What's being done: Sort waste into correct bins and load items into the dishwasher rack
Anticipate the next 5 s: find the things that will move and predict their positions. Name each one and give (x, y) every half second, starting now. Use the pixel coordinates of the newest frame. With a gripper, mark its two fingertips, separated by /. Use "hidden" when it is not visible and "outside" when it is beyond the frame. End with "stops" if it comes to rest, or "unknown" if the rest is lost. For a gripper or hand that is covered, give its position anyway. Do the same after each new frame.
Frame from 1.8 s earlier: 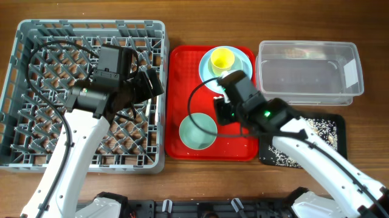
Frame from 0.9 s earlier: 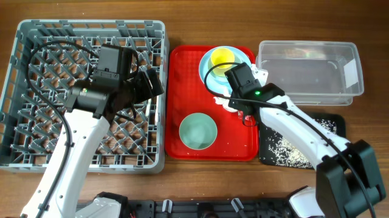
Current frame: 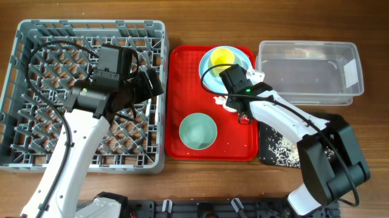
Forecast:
red candy wrapper: (245, 110) (245, 110) (245, 110) hidden hidden (315, 84) (310, 79) stops
robot's right gripper: (243, 99)/(247, 100) (244, 100)/(247, 101) (248, 101)/(248, 101) (271, 70)/(272, 70) (324, 63)/(324, 63) (321, 72)/(324, 80) (309, 48)/(321, 60) (241, 80)/(255, 80) (222, 108)/(237, 104) (222, 107)/(239, 103) (226, 107)/(232, 105)

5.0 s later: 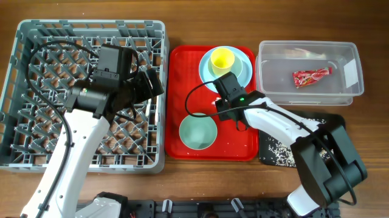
crumpled white napkin: (227, 103) hidden hidden hidden hidden (291, 82) stops
yellow cup: (222, 61) (222, 61) (222, 61) (222, 61) (222, 61) (222, 61) (222, 61) (221, 69) (219, 79) (211, 81) (211, 80)
light blue plate: (226, 70) (226, 70) (226, 70) (226, 70) (226, 70) (226, 70) (226, 70) (225, 78) (219, 85) stops
light blue bowl: (226, 65) (226, 65) (226, 65) (226, 65) (226, 65) (226, 65) (226, 65) (224, 73) (219, 81) (218, 84) (218, 84)
robot's right gripper: (226, 107)/(232, 105) (252, 72)/(253, 72) (299, 67)/(304, 69) (278, 75)/(305, 81) (249, 73)/(249, 73) (217, 89)/(218, 89) (219, 89)/(221, 88) (224, 97)/(225, 97) (217, 107)/(218, 106) (221, 89)/(231, 86) (281, 84)/(318, 89)

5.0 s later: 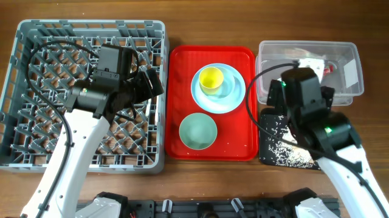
robot's left gripper: (128, 94)/(158, 82) (128, 94)/(158, 82) (128, 94)/(158, 82) (129, 94)/(159, 83) (146, 95)/(176, 87) (174, 80)/(176, 80) (203, 60)/(204, 60) (217, 76)/(237, 79) (223, 73)/(246, 78) (218, 84)/(225, 86) (217, 84)/(224, 86)
robot's right gripper: (281, 84)/(318, 89) (284, 83)/(321, 89) (280, 84)/(317, 89) (278, 85)/(314, 89) (313, 88)/(354, 101) (321, 93)/(362, 106) stops

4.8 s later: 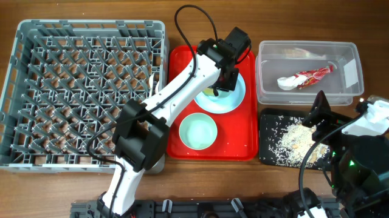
yellow cup: (212, 81) (212, 83) (212, 84) hidden (175, 44) (163, 51) (161, 57) (157, 59) (153, 61) (162, 61) (159, 62)
light blue bowl: (218, 84) (214, 84) (210, 83) stops
robot's left gripper: (217, 84)/(224, 85) (219, 85)/(222, 86) (216, 85)/(216, 85) (219, 62)/(219, 62) (165, 40)/(165, 40) (161, 44)/(161, 44) (153, 53)/(153, 53) (143, 57)/(143, 56) (146, 55)/(146, 55) (157, 56)/(157, 56) (151, 59)/(151, 59)

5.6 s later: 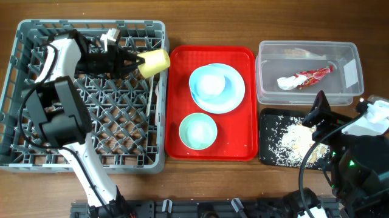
yellow cup: (154, 63) (144, 65) (139, 67) stops
robot's left gripper: (144, 63)/(145, 62) (136, 82)/(144, 68) (118, 71)/(132, 59) (148, 41)/(150, 41) (150, 50)/(150, 50) (143, 66)/(143, 66) (129, 69)/(129, 69) (124, 76)/(150, 69) (137, 78)/(153, 69) (136, 72)/(144, 68) (129, 63)/(143, 56)

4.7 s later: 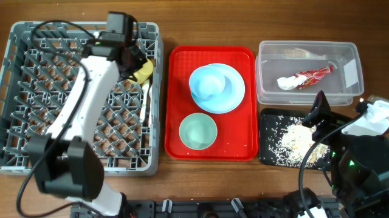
robot's left gripper: (130, 66)/(134, 64) (130, 65)/(149, 58) (132, 66)/(151, 58) (129, 70)/(149, 63) (118, 63)/(135, 56) (127, 77)/(147, 71) (141, 89)/(158, 86) (149, 98)/(159, 97) (154, 99)/(161, 99) (156, 100)/(164, 100) (151, 66)/(164, 65)

